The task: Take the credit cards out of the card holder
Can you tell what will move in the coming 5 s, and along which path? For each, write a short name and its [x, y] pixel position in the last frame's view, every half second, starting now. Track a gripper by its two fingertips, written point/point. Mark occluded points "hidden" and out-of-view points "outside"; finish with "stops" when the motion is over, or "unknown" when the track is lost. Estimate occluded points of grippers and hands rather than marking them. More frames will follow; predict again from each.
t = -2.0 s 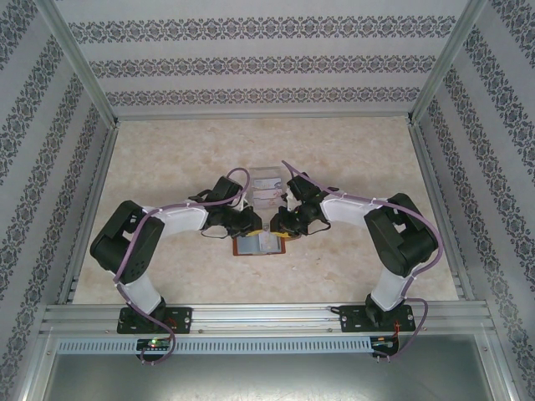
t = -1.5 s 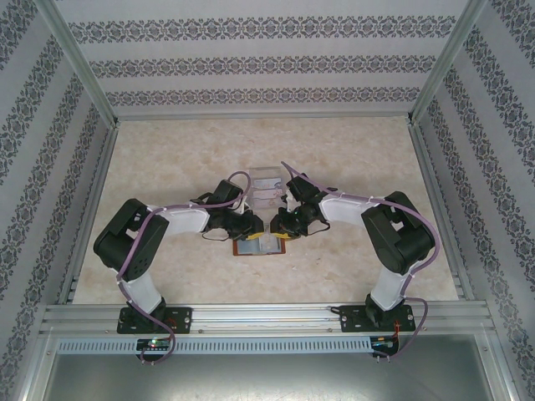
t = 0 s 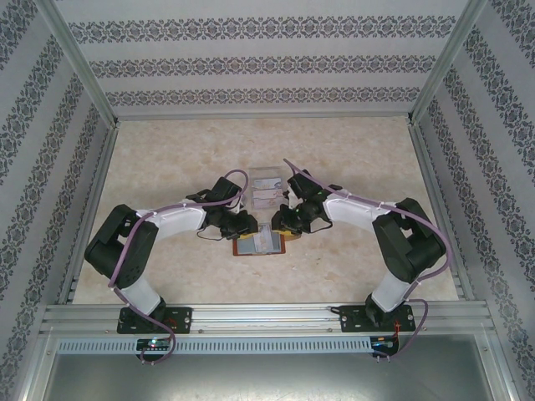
white credit card: [265, 238] [263, 238] [262, 238] [262, 238] [260, 238] [256, 238] [249, 229] [243, 209] [250, 190] [260, 182] [266, 182]
robot's left gripper: [252, 234]/[257, 232] [253, 235]/[258, 232] [255, 235]/[261, 232] [257, 235]/[260, 233] [255, 233]/[257, 233] [251, 234]/[252, 234] [249, 223]/[249, 223] [244, 204]/[244, 204] [255, 186]/[255, 187] [262, 173]/[262, 173] [265, 178]/[265, 178]
robot's right gripper: [273, 230]/[280, 232] [265, 234]/[271, 236] [265, 235]/[272, 237] [265, 235]/[272, 237] [266, 235]/[273, 237] [267, 235]/[273, 237] [269, 226]/[276, 228] [286, 212]/[292, 214] [293, 210]/[300, 212] [298, 212]/[305, 214] [300, 218]/[306, 221]

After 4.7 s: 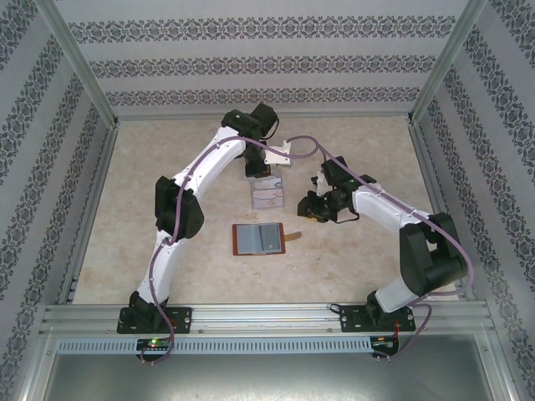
robot's left gripper: [263, 174]/[263, 175] [266, 180]/[266, 180] [270, 180]/[270, 183] [270, 166]/[270, 171] [270, 164]/[271, 170] [272, 172]/[273, 177] [269, 171]/[270, 175] [255, 167]/[258, 170] [247, 169]/[257, 175] [256, 179]/[264, 181] [259, 212]/[266, 213]
robot's right gripper: [299, 215]/[305, 217] [300, 219]/[306, 222] [300, 219]/[306, 222] [300, 219]/[306, 222] [301, 221]/[307, 224] [300, 221]/[307, 223] [299, 221]/[305, 224] [292, 224]/[298, 226] [289, 231]/[295, 232] [286, 236]/[291, 237] [279, 238]/[283, 239]

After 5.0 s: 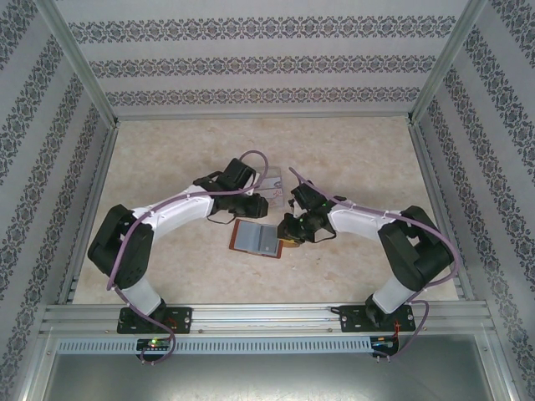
robot's left gripper: [258, 211]/[265, 211] [267, 227]/[272, 227] [268, 239]/[272, 239] [266, 239]/[267, 239] [264, 238]/[264, 238] [259, 239]/[260, 239] [250, 223]/[250, 223] [256, 234]/[256, 234] [262, 242]/[262, 242] [258, 242]/[258, 242] [257, 242]/[257, 242]
robot's right gripper: [279, 237]/[284, 239] [277, 240]/[281, 241] [278, 240]/[281, 241] [278, 237]/[281, 239] [271, 235]/[275, 237] [266, 233]/[271, 236] [264, 231]/[270, 234] [263, 232]/[268, 235] [266, 224]/[272, 227] [267, 229]/[273, 232] [265, 233]/[271, 236]

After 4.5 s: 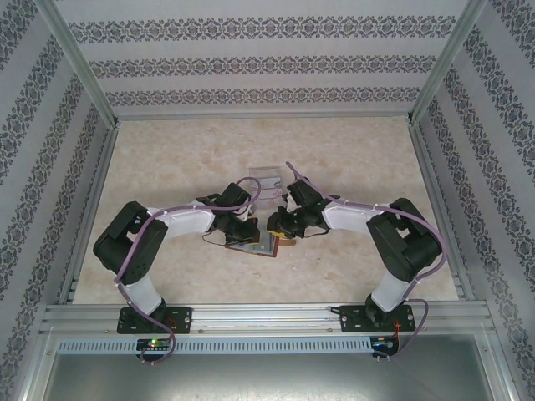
robot's left gripper: [258, 242]/[258, 242] [257, 242]/[257, 242] [256, 238]/[256, 238] [231, 229]/[232, 229] [225, 226]/[226, 226] [214, 226]/[216, 225] [212, 228]/[214, 228] [219, 228]/[220, 228] [232, 232]/[234, 232] [249, 234]/[252, 233] [251, 237]/[257, 234]
robot's right gripper: [267, 230]/[273, 233] [265, 233]/[271, 236] [264, 234]/[271, 236] [264, 233]/[270, 235] [249, 227]/[256, 229] [237, 227]/[245, 229] [232, 235]/[239, 237] [229, 236]/[237, 237] [245, 232]/[253, 234] [258, 236]/[265, 238] [261, 237]/[268, 239]

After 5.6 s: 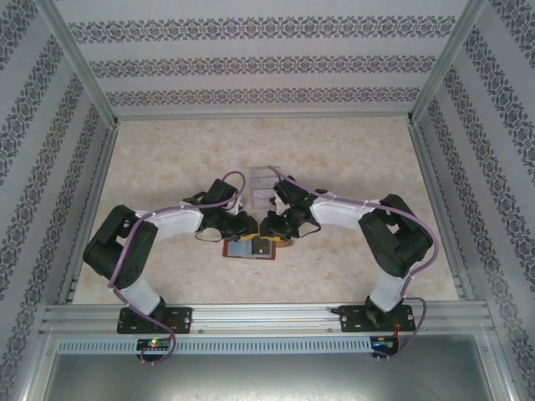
black credit card: [261, 241] [261, 241] [261, 241] [260, 242] [259, 242] [255, 242] [254, 242] [254, 242] [255, 242] [250, 240] [244, 240]
robot's left gripper: [254, 236]/[258, 233] [257, 238]/[260, 237] [255, 243]/[257, 242] [254, 246]/[256, 245] [252, 247]/[254, 246] [248, 247]/[251, 246] [248, 239]/[254, 237] [246, 242]/[253, 240] [247, 242]/[252, 241] [243, 239]/[245, 239] [236, 237]/[237, 237]

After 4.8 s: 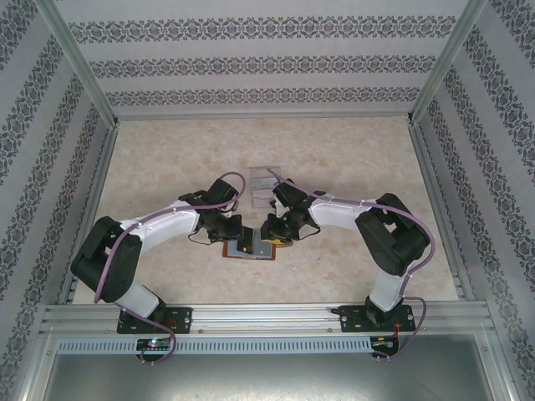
black credit card: [245, 240] [243, 240] [246, 241] [246, 236] [246, 216] [247, 195] [249, 176] [259, 169] [267, 165] [266, 170] [264, 172]
robot's left gripper: [238, 237]/[240, 237] [237, 237]/[239, 237] [243, 240]/[245, 239] [245, 235]/[245, 235] [244, 220]/[244, 220] [248, 196]/[248, 196] [253, 172]/[253, 172] [261, 158]/[261, 158] [264, 163]/[264, 163] [262, 171]/[262, 171] [261, 172]/[261, 172]
robot's right gripper: [263, 239]/[270, 241] [263, 239]/[270, 241] [263, 239]/[270, 241] [264, 239]/[270, 241] [273, 228]/[280, 230] [289, 215]/[296, 217] [296, 214]/[303, 216] stops

